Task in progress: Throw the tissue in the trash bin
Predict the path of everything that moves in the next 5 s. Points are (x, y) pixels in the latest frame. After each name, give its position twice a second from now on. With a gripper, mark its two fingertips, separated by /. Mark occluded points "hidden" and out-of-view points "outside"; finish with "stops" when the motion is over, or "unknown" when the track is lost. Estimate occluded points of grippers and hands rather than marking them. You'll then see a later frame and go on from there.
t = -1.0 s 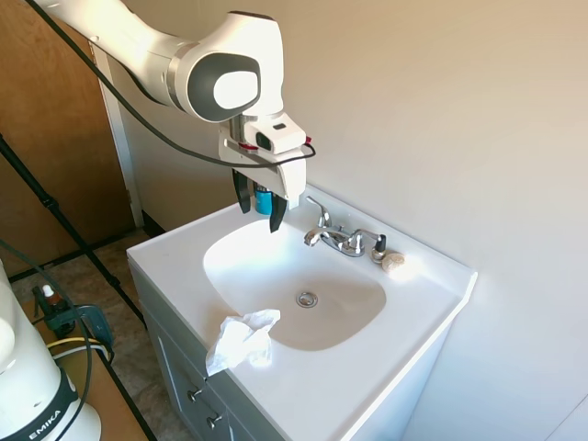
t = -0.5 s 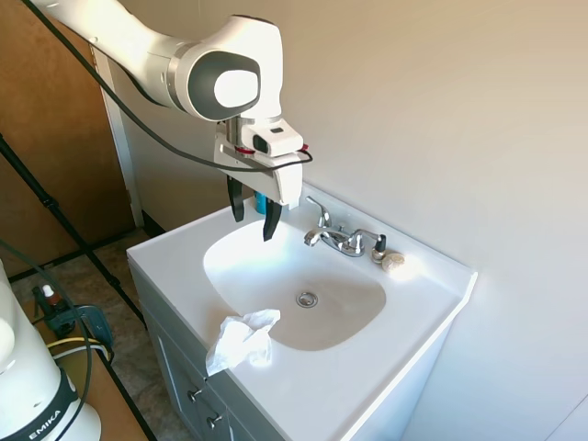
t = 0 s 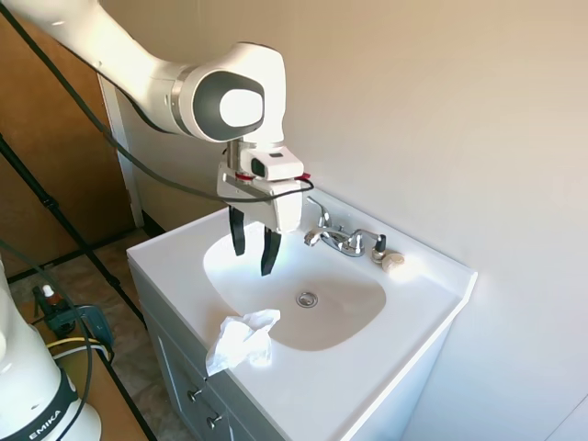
crumpled white tissue: (243, 340) (243, 340) (242, 342) (241, 343) (241, 343) (242, 338) (222, 292) (200, 243) (178, 203) (171, 206) (177, 219)
gripper: (266, 270)/(242, 252) (266, 314)/(245, 293) (271, 338)/(251, 315) (272, 340)/(253, 317) (264, 333)/(254, 321) (261, 325)/(260, 324) (263, 289)/(263, 289) (219, 202)/(219, 202) (188, 192)/(188, 192) (181, 195)/(181, 195) (188, 208)/(188, 208)

